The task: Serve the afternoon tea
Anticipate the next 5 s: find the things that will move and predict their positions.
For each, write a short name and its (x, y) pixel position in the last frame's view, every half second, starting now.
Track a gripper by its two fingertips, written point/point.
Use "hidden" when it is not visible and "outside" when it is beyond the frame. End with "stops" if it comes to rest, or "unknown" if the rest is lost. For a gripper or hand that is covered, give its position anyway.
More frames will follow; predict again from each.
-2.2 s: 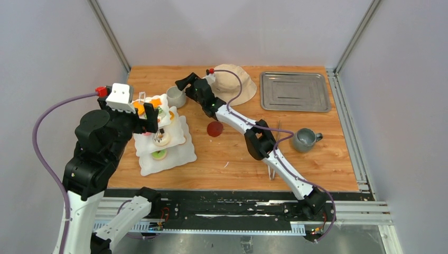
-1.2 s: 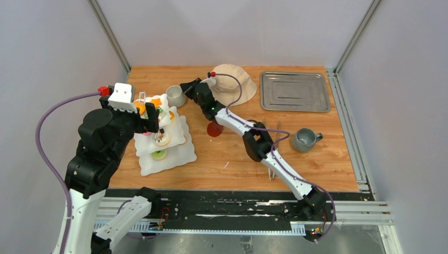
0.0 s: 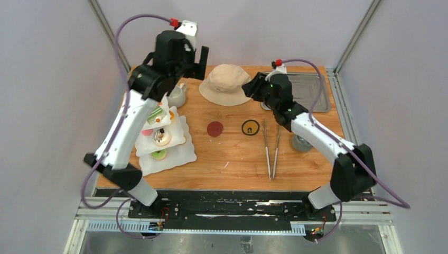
robot's left gripper: (178, 61)/(202, 67) (193, 75)/(211, 83) (185, 79)/(202, 86) (183, 87)/(199, 94) (188, 76)/(208, 84) (177, 74)/(202, 81) (138, 89)/(166, 90) (143, 97)/(170, 99) (142, 100)/(169, 102) stops
robot's right gripper: (242, 87)/(250, 88) (267, 107)/(275, 108) (262, 118)/(270, 118) (260, 120)/(268, 121) (257, 119)/(265, 119) (215, 97)/(222, 97) (189, 96)/(198, 96) (174, 89)/(186, 91) (177, 91)/(187, 92) (178, 93)/(185, 94) (182, 93)/(182, 93)

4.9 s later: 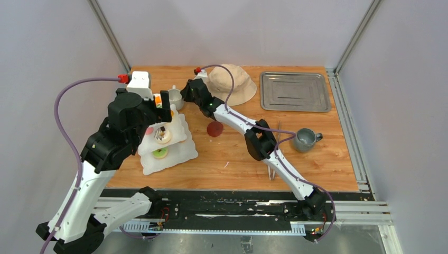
white mug: (174, 98) (173, 99) (174, 99) (176, 99) (178, 100) (188, 105) (195, 109) (198, 113) stops
robot's left gripper: (141, 101)/(168, 102) (141, 101)/(168, 102) (142, 102)/(169, 103) (143, 102)/(169, 103) (142, 102)/(168, 103) (142, 103)/(169, 104) (145, 103)/(171, 104) (150, 105)/(175, 107) (167, 96)/(191, 99) (202, 83)/(225, 85) (196, 92)/(214, 90)
robot's right gripper: (182, 93)/(182, 93) (178, 95)/(187, 96) (179, 96)/(185, 96) (182, 96)/(184, 96) (189, 102)/(189, 102) (199, 104)/(199, 104) (207, 108)/(207, 108) (207, 108)/(207, 108) (203, 98)/(213, 97) (277, 100)/(290, 103) (289, 113)/(303, 115)

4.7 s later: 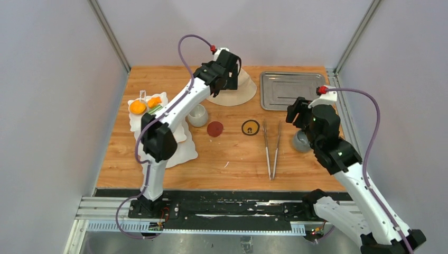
white mug: (197, 114) (197, 114) (197, 114) (197, 114) (200, 114) (201, 112) (207, 118) (213, 123) stops
robot's left gripper: (209, 84)/(229, 84) (193, 97)/(210, 94) (188, 102)/(202, 99) (191, 102)/(202, 98) (196, 102)/(198, 102) (200, 99)/(203, 99) (220, 104)/(222, 105) (225, 116)/(226, 118) (227, 119)/(228, 121) (225, 110)/(233, 123) (231, 90)/(243, 107)
robot's right gripper: (289, 106)/(304, 109) (286, 117)/(300, 118) (281, 121)/(294, 122) (281, 122)/(294, 123) (281, 123)/(294, 124) (282, 125)/(294, 125) (282, 127)/(295, 127) (285, 131)/(297, 131) (284, 132)/(298, 132) (286, 133)/(303, 135) (313, 128)/(331, 136)

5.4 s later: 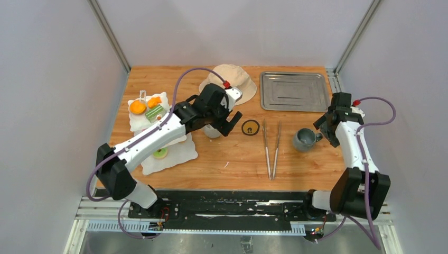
dark grey mug: (305, 140) (305, 140) (308, 135) (295, 128) (271, 120) (256, 121) (252, 123) (252, 124) (255, 125) (252, 124) (250, 123)
robot's left gripper: (217, 114)/(232, 128) (214, 125)/(230, 138) (212, 127)/(228, 141) (208, 125)/(225, 138) (201, 123)/(219, 135) (199, 125)/(216, 138) (198, 126)/(216, 138) (198, 127)/(215, 140) stops
robot's right gripper: (320, 130)/(332, 143) (316, 130)/(323, 141) (318, 139)/(319, 141) (317, 125)/(318, 127) (283, 119)/(284, 121) (269, 119)/(270, 121) (263, 121)/(264, 123) (266, 124)/(266, 125) (268, 123)/(269, 125) (265, 122)/(265, 124) (262, 121)/(263, 122)

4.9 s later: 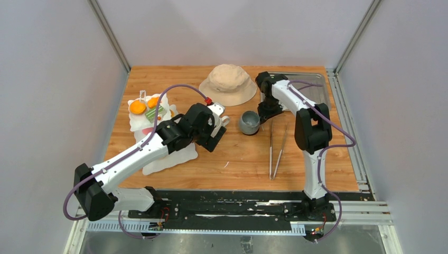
robot's left gripper: (198, 129)/(216, 142) (199, 130)/(216, 142) (199, 130)/(216, 143) (199, 130)/(216, 143) (199, 130)/(216, 143) (199, 130)/(216, 143) (199, 130)/(216, 143) (199, 131)/(216, 144) (199, 130)/(216, 144) (198, 130)/(216, 143) (187, 119)/(208, 130)
robot's right gripper: (262, 121)/(263, 123) (263, 122)/(264, 123) (265, 119)/(266, 121) (265, 117)/(266, 120) (260, 119)/(262, 121) (259, 120)/(261, 122) (260, 118)/(262, 121) (258, 114)/(261, 118) (257, 111)/(260, 115) (265, 108)/(268, 112) (299, 115)/(309, 119)

